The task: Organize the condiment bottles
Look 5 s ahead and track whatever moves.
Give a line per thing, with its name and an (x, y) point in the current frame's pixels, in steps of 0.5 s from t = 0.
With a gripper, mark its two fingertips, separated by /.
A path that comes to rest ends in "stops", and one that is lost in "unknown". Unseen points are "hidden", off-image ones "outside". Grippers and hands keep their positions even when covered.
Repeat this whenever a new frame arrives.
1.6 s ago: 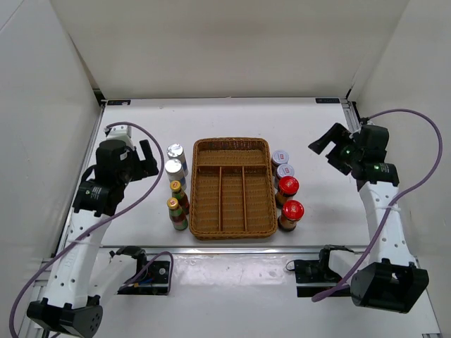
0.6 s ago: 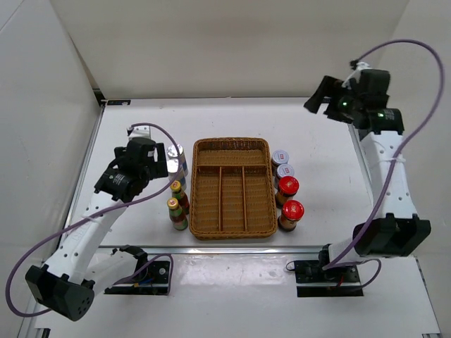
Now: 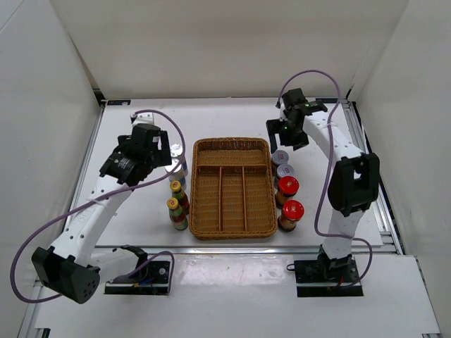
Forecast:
white-lidded small jar: (279, 161) (279, 161) (280, 157) (284, 139) (254, 154) (256, 180) stops
white-lidded small jar: (284, 175) (284, 175) (284, 175) (284, 175) (284, 175) (284, 175) (284, 175) (284, 175) (284, 175) (284, 175) (282, 165)
robot's left gripper: (136, 158)/(163, 155) (134, 163)/(161, 160) (134, 164)/(160, 161) (135, 166)/(162, 163) (136, 166)/(163, 165) (134, 166)/(161, 165) stops
robot's right gripper: (273, 152)/(294, 149) (272, 156)/(292, 154) (274, 165)/(289, 163) (279, 143)/(295, 141) (248, 155)/(263, 147) (252, 186)/(267, 179) (247, 179)/(268, 169) (276, 152)/(300, 148) (276, 181)/(299, 177) (277, 181)/(297, 178) (285, 167)/(302, 164)

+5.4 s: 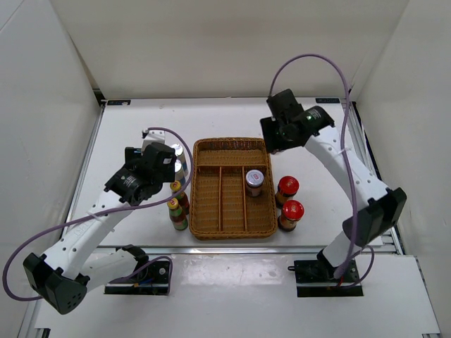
white-lidded small jar: (277, 142) (267, 166) (262, 189) (259, 204) stops
red-lidded sauce jar: (286, 191) (286, 191) (286, 191) (286, 191) (286, 191) (286, 191) (286, 191) (286, 191) (287, 161) (235, 143) (230, 176)
robot's right gripper: (271, 149)/(289, 145) (264, 196)/(280, 188) (258, 206)/(273, 197) (255, 210)/(268, 201) (249, 202)/(269, 189) (277, 168)/(304, 163) (280, 190)/(306, 186) (279, 192)/(298, 189) (281, 158)/(301, 154) (230, 149)/(246, 138) (227, 178)/(240, 167)

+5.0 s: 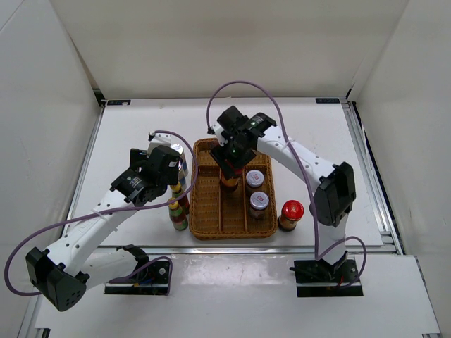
red-lidded sauce jar: (290, 215) (290, 215) (290, 215) (290, 215) (291, 215) (294, 205) (267, 151) (231, 177) (230, 193) (231, 199) (231, 202)
robot's left gripper: (140, 169)/(166, 171) (140, 169)/(166, 171) (140, 169)/(166, 171) (140, 171)/(167, 173) (141, 171)/(168, 173) (141, 171)/(168, 174) (142, 171)/(169, 174) (142, 170)/(168, 173) (140, 167)/(167, 170) (140, 159)/(168, 161) (139, 159)/(167, 161)
robot's right gripper: (227, 178)/(240, 167) (226, 186)/(242, 173) (241, 146)/(267, 137) (281, 208)/(308, 210) (281, 218)/(306, 221) (287, 203)/(307, 206) (260, 154)/(281, 151) (227, 184)/(241, 172) (230, 202)/(241, 189) (231, 210)/(241, 196) (229, 210)/(241, 191)

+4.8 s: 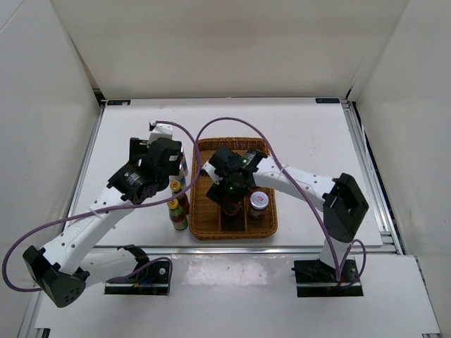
yellow-capped sauce bottle: (180, 198) (180, 198) (180, 198) (180, 198) (180, 198) (180, 198) (177, 185) (181, 171) (192, 164) (202, 171) (210, 172)
robot's left gripper: (140, 157)/(167, 159) (140, 165)/(168, 168) (156, 178)/(181, 182) (164, 181)/(184, 184) (166, 183)/(185, 186) (172, 182)/(182, 184) (170, 173)/(181, 176) (174, 150)/(186, 152) (185, 142)/(197, 144) (193, 152)/(204, 153) (200, 156)/(214, 157)
robot's right gripper: (228, 212)/(240, 194) (232, 197)/(248, 177) (235, 196)/(252, 175) (237, 198)/(254, 178) (240, 201)/(257, 180) (241, 202)/(258, 181) (241, 202)/(258, 181) (244, 198)/(262, 180) (258, 195)/(281, 179) (275, 197)/(299, 182) (280, 193)/(305, 177)

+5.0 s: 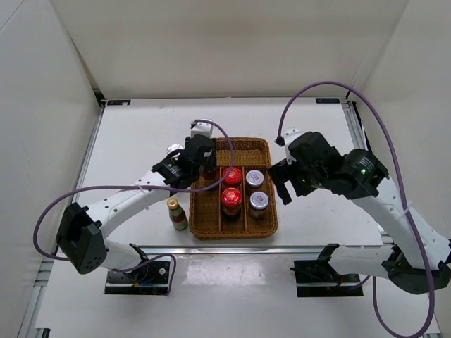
yellow-capped sauce bottle: (177, 215) (177, 215) (177, 215) (177, 215) (175, 210) (185, 195) (199, 192) (209, 196) stops
robot's left gripper: (200, 156)/(214, 157) (191, 131)/(218, 133) (158, 154)/(186, 155) (157, 195)/(182, 195) (168, 193)/(180, 193) (169, 178)/(181, 177) (201, 174)/(213, 176) (205, 178)/(222, 183) (195, 145)/(223, 150) (150, 120)/(176, 117) (163, 143)/(186, 142)
robot's right gripper: (280, 193)/(305, 177) (275, 187)/(299, 170) (287, 196)/(315, 193) (295, 206)/(321, 207) (291, 203)/(316, 203) (290, 204)/(314, 204) (288, 205)/(313, 204) (286, 205)/(310, 204) (286, 206)/(310, 204) (284, 208)/(308, 204) (282, 210)/(304, 205)

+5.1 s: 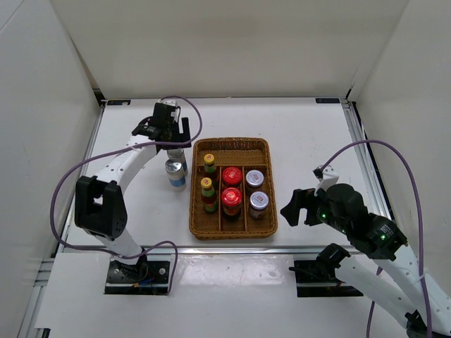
silver-topped shaker with blue label: (178, 159) (177, 150) (214, 125) (246, 139) (251, 149) stops
silver-topped shaker with blue label: (175, 175) (175, 175) (175, 175) (175, 175) (175, 175) (175, 175) (175, 175) (177, 168) (183, 142) (188, 116) (214, 138)
robot's left gripper: (164, 145)/(187, 144) (168, 149)/(184, 148) (198, 101)/(217, 102) (246, 136)/(261, 143) (246, 141)/(260, 147) (237, 121)/(259, 130) (152, 131)/(180, 130) (164, 175)/(187, 173) (165, 167)/(181, 165) (175, 112)/(193, 111) (204, 133)/(220, 136)
robot's right gripper: (282, 210)/(304, 205) (281, 210)/(304, 205) (286, 207)/(310, 203) (290, 206)/(314, 203) (290, 207)/(313, 204) (289, 207)/(312, 204) (288, 209)/(311, 205) (285, 210)/(308, 205) stops

